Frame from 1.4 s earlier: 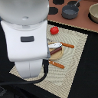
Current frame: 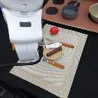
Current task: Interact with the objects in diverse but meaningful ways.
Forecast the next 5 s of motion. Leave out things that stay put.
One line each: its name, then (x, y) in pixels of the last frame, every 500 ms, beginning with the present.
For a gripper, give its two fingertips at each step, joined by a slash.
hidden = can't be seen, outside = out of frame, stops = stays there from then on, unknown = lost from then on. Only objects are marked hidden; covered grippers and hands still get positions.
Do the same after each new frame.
yellow bread loaf: (23, 46) hidden hidden hidden (17, 55) (16, 55) (13, 57) (11, 58) (12, 60) stops
gripper: (25, 46)/(24, 36) (25, 46)/(23, 36) (23, 52)/(22, 43) (18, 56)/(18, 48) (15, 57)/(15, 49) (12, 59)/(13, 51) (9, 60)/(10, 52) (8, 60)/(9, 53) (13, 61)/(13, 49) (21, 49)/(21, 37) (35, 31)/(33, 21)

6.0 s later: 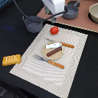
red tomato: (54, 30) (54, 30) (54, 30) (54, 30) (54, 30) (54, 30) (54, 30) (54, 31) (57, 30) (59, 28) (59, 25)
gripper: (54, 19)/(48, 11) (55, 22)/(49, 14) (60, 21)/(55, 13) (60, 23)/(57, 14) (58, 26)/(55, 17) (57, 29)/(55, 21) (55, 34)/(53, 25) (56, 35)/(53, 27) (59, 32)/(58, 27) (61, 31)/(60, 26) (63, 28)/(62, 23)

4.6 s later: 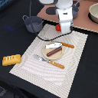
red tomato: (60, 27) (58, 24) (51, 22) (41, 23) (33, 30) (29, 34) hidden (21, 45) stops
gripper: (63, 30)/(62, 25) (62, 27)/(61, 22) (54, 25)/(54, 20) (45, 26)/(45, 21) (36, 31)/(37, 26) (26, 39)/(29, 34) (20, 45)/(23, 40) (21, 45)/(24, 40) (21, 47)/(26, 37) (25, 33)/(30, 25) (31, 22)/(35, 14)

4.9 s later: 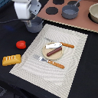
gripper: (30, 23)/(34, 15) (35, 19)/(38, 12) (45, 10)/(47, 3) (51, 8)/(54, 1) (56, 7)/outside (61, 4)/outside (60, 4)/outside (61, 5)/outside (61, 6)/(70, 0) (59, 10)/(68, 5) (58, 13)/(67, 8)

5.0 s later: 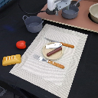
gray long-handled saucepan: (70, 12) (70, 12) (70, 12) (70, 12) (70, 12) (71, 11) (69, 9) (64, 3) (60, 1) (59, 2) (56, 4)
gripper: (58, 13)/(67, 8) (60, 13)/(69, 8) (59, 14)/(68, 10) (59, 14)/(68, 10) (62, 13)/(65, 11) (64, 12)/(64, 12) (63, 10)/(63, 10) (58, 4)/(58, 4) (54, 2)/(54, 2) (53, 3)/(53, 3) (49, 5)/(49, 5)

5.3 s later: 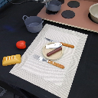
gray long-handled saucepan: (54, 5) (53, 6) (53, 7) stops
gripper: (48, 5)/(48, 5) (47, 5)/(47, 5) (45, 6)/(50, 4) outside outside (42, 3)/outside (37, 14)/(46, 7) (31, 23)/(38, 16) (25, 34)/(31, 25) (23, 42)/(28, 33) (22, 46)/(27, 37)

